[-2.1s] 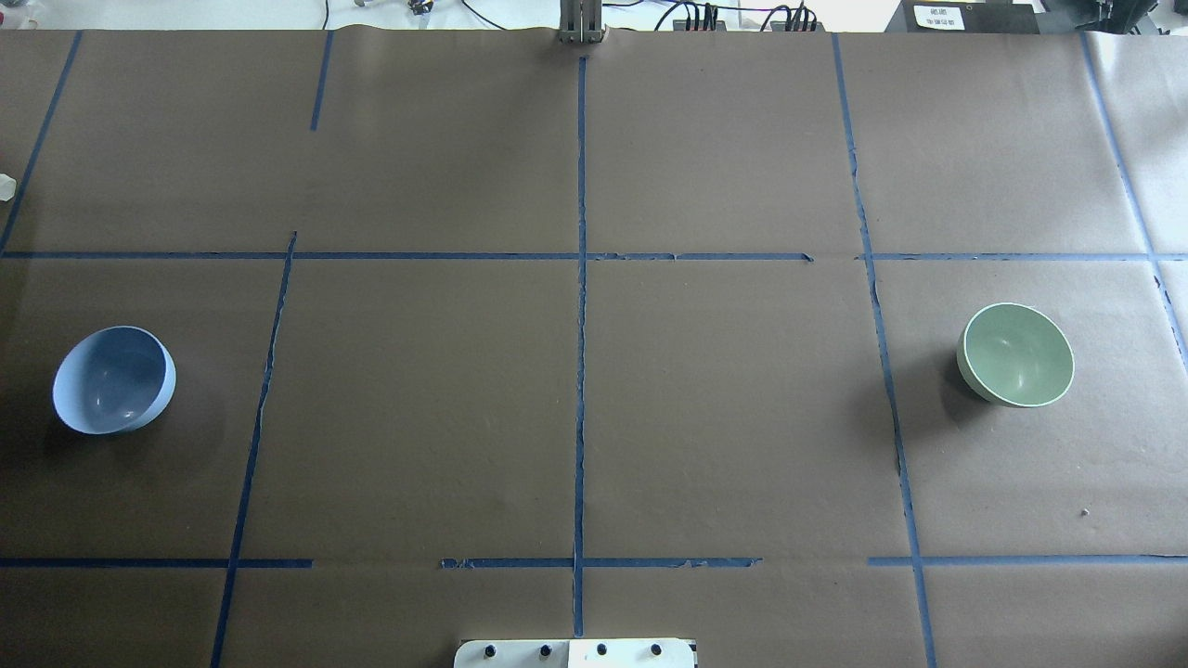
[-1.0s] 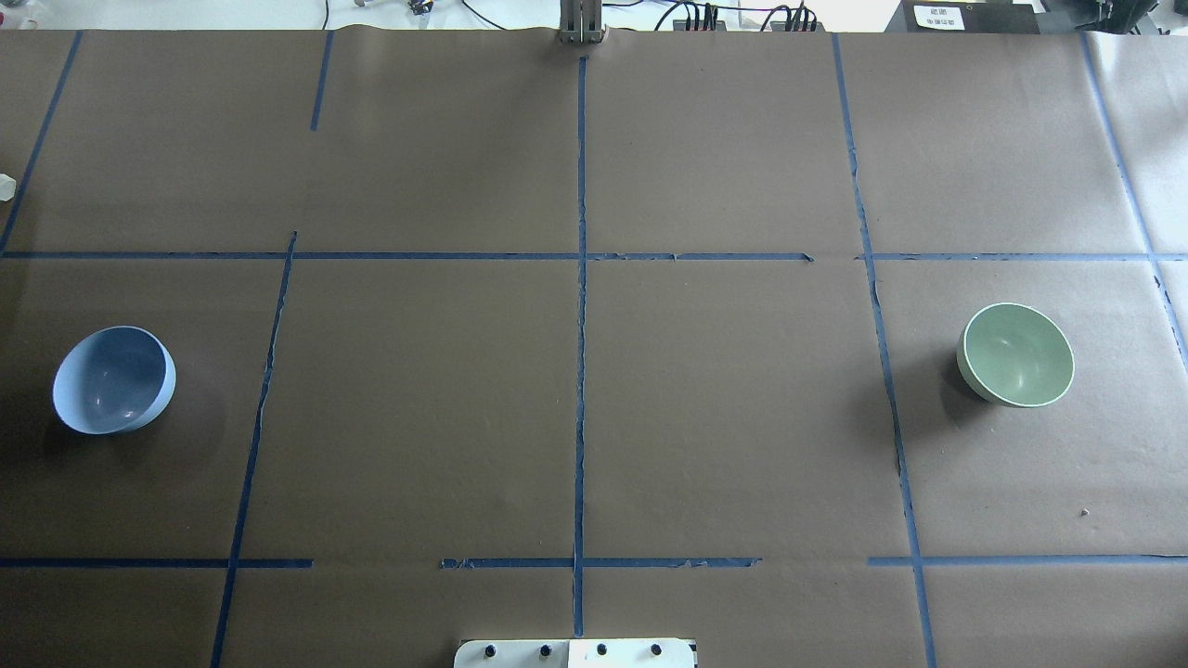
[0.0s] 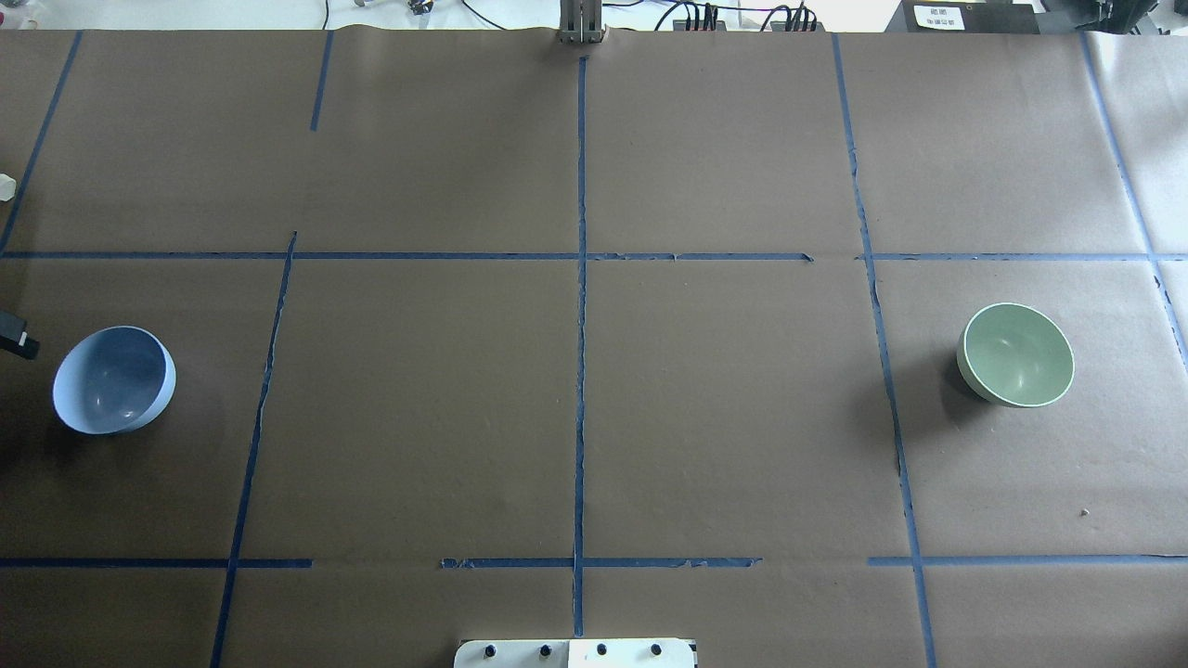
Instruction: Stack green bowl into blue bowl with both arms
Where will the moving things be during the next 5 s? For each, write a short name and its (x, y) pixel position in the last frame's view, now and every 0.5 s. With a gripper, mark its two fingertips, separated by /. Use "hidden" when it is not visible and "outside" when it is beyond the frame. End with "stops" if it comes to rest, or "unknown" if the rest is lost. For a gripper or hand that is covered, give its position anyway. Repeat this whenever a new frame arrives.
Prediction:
blue bowl: (115, 380) (115, 380) (191, 343) (414, 318) (581, 353) stops
robot's left gripper: outside/(36, 349) (28, 398)/(88, 398) (135, 374)/(147, 373) (378, 337)/(382, 336) (538, 373)/(542, 372) (549, 375)/(553, 374) (544, 371)/(547, 371) (521, 360)/(558, 351) (486, 329)/(543, 312) (481, 321)/(538, 304) (473, 320)/(529, 303)
robot's right gripper: outside outside outside outside outside outside outside outside (1153, 362)/outside (1090, 370)/(1150, 368) (1016, 369)/(1071, 372)

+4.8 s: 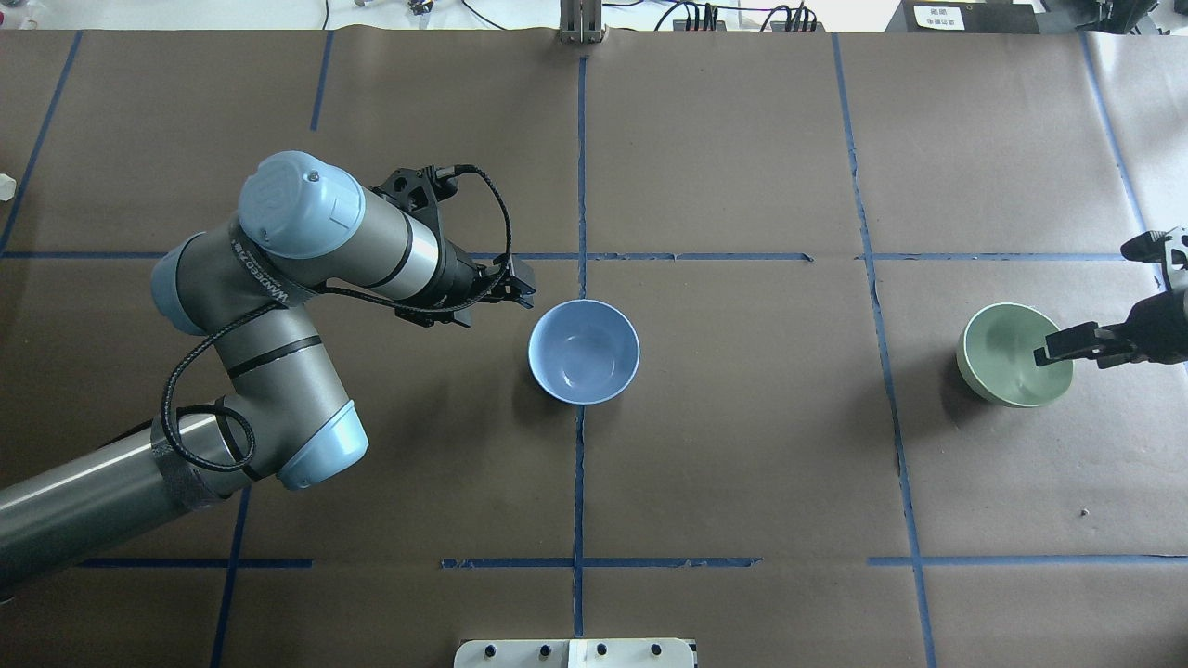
green bowl: (1015, 354) (1003, 351) (870, 324) (647, 295) (561, 318) (577, 341) (583, 349) stops
robot's left gripper: (476, 320)/(532, 303) (472, 320)/(529, 302) (460, 303)/(519, 284) (416, 275)/(475, 252) (406, 280)/(466, 256) (407, 280)/(467, 255) (408, 278)/(469, 253) (349, 272)/(410, 256) (127, 218)/(188, 223) outside outside
robot's right gripper: (1039, 367)/(1096, 369) (1011, 372)/(1031, 372) (908, 336)/(912, 337) (663, 325)/(669, 328) (599, 342)/(605, 344) (607, 354)/(624, 361) (680, 309)/(738, 340) (926, 270)/(992, 292) (1117, 262)/(1183, 264) outside outside

